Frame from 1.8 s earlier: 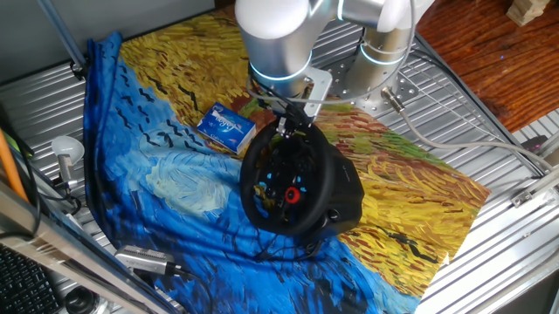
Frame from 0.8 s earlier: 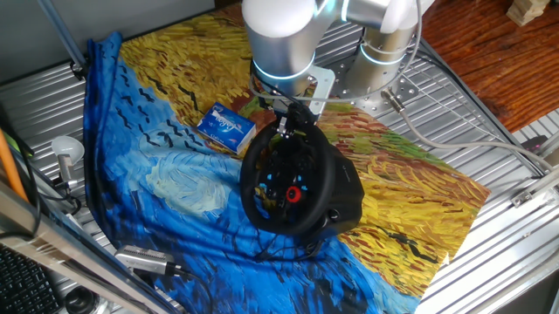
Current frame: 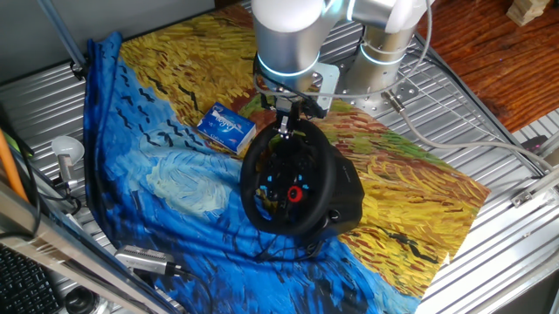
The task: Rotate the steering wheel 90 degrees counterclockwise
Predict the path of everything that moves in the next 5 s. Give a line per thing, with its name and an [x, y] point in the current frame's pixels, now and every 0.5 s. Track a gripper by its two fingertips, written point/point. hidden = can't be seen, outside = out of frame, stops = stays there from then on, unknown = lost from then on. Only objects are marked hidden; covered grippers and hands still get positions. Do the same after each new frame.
gripper: [291, 123]/[288, 132] [290, 124]/[287, 133] [288, 125]/[286, 134] [287, 125]/[285, 134] [285, 127]/[284, 136] [282, 129]/[282, 138] [282, 130]/[281, 139] [279, 133]/[279, 141] stops

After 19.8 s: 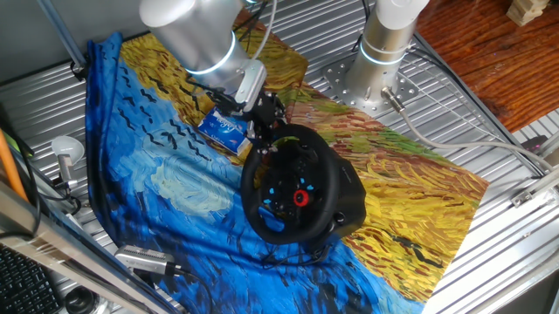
gripper: [283, 127]/[274, 148] [286, 124]/[276, 146] [288, 123]/[277, 144] [289, 123]/[281, 141] stops

